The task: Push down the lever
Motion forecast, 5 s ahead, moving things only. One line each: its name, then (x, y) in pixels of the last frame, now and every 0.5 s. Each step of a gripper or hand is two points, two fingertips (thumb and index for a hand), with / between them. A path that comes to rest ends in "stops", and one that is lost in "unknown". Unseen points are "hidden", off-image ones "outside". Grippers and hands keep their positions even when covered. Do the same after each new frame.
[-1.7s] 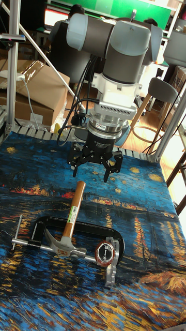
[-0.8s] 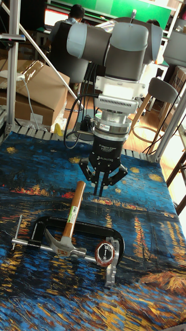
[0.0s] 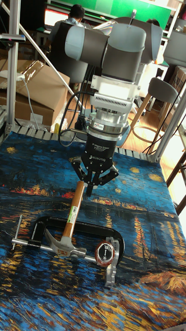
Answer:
black two-finger gripper: (87, 196)/(90, 197) (87, 197)/(90, 198) (89, 200)/(92, 201) (93, 204)/(96, 205) (99, 216)/(107, 217) (97, 224)/(108, 225) (94, 231)/(109, 232) (94, 233)/(110, 235) (93, 235)/(111, 237) (93, 238)/(111, 240) (93, 242)/(111, 244)

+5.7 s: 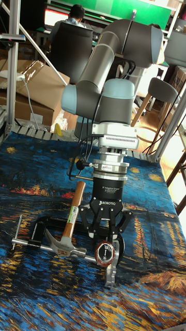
black two-finger gripper: (93, 248)/(110, 249) (95, 250)/(110, 252) (96, 253)/(110, 253) (97, 253)/(110, 254) (97, 254)/(110, 254) (95, 253)/(108, 254) (100, 253)/(113, 254) (101, 254)/(115, 254) (101, 255)/(114, 255) (101, 255)/(113, 255) (101, 255)/(112, 255)
human hand with wristwatch: outside outside outside outside outside outside (118, 283)/(108, 277) (118, 280)/(108, 271) stops

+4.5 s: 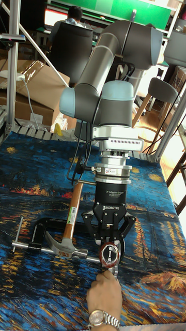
metal lever with red-brown knob: (111, 258) (110, 258) (110, 257) (110, 254) (110, 251) (110, 251) (110, 252) (110, 253) (110, 254) (110, 254) (110, 252)
black two-finger gripper: (101, 255)/(113, 255) (101, 255)/(112, 255) (101, 253)/(111, 254) (102, 245)/(111, 247) (102, 237)/(110, 239) (104, 234)/(113, 236) (104, 234)/(115, 236) (102, 244)/(114, 246) (99, 248)/(112, 250) (97, 252)/(111, 255) (97, 250)/(111, 253)
human hand with wristwatch: (117, 279)/(109, 271) (117, 279)/(108, 271) (117, 279)/(108, 272) (116, 280)/(107, 273) (116, 280)/(106, 274) stops

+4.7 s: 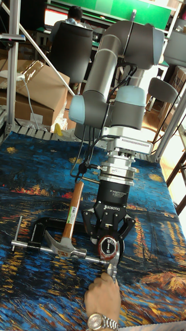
metal lever with red-brown knob: (110, 255) (110, 251) (111, 247) (110, 246) (110, 245) stops
black two-finger gripper: (96, 254)/(110, 256) (98, 247)/(112, 250) (101, 241)/(113, 245) (99, 237)/(113, 241) (96, 233)/(113, 238) (92, 230)/(113, 236) (100, 222)/(115, 226) (112, 212)/(117, 214) (115, 211)/(119, 212) (119, 210)/(121, 211) (124, 204)/(127, 205)
human hand with wristwatch: (116, 280)/(105, 274) (116, 279)/(105, 273) (116, 278)/(105, 273) (116, 277)/(105, 273) (115, 277)/(105, 273) (115, 277)/(104, 273) (117, 288)/(106, 283) (120, 301)/(108, 295) outside outside outside

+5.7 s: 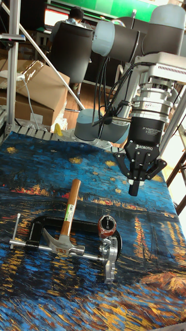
black two-finger gripper: (131, 195)/(135, 196) (131, 197)/(134, 197) (130, 198)/(134, 199) (130, 200)/(134, 201) (127, 203)/(132, 204) (125, 205)/(129, 206) (126, 214)/(130, 215) (127, 227)/(132, 228) (126, 238)/(130, 239) (122, 247)/(126, 248) (113, 247)/(118, 248)

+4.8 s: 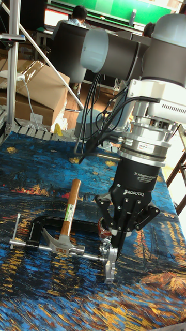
metal lever with red-brown knob: (108, 245) (108, 245) (108, 245) (109, 244) (111, 240) (111, 239) (110, 238) (110, 238) (110, 236) (110, 235) (109, 234)
black two-finger gripper: (114, 247)/(119, 248) (110, 246)/(116, 247) (106, 244)/(114, 245) (104, 242)/(113, 244) (106, 238)/(115, 240) (106, 237)/(115, 239) (105, 238)/(113, 240) (103, 239)/(112, 240) (104, 232)/(111, 234) (105, 224)/(111, 226) (106, 216)/(111, 217)
human hand with wristwatch: outside outside outside outside (126, 303)/(124, 280) (125, 297)/(122, 277) (123, 288)/(120, 271) (121, 280)/(118, 266) (121, 278)/(117, 265) stops

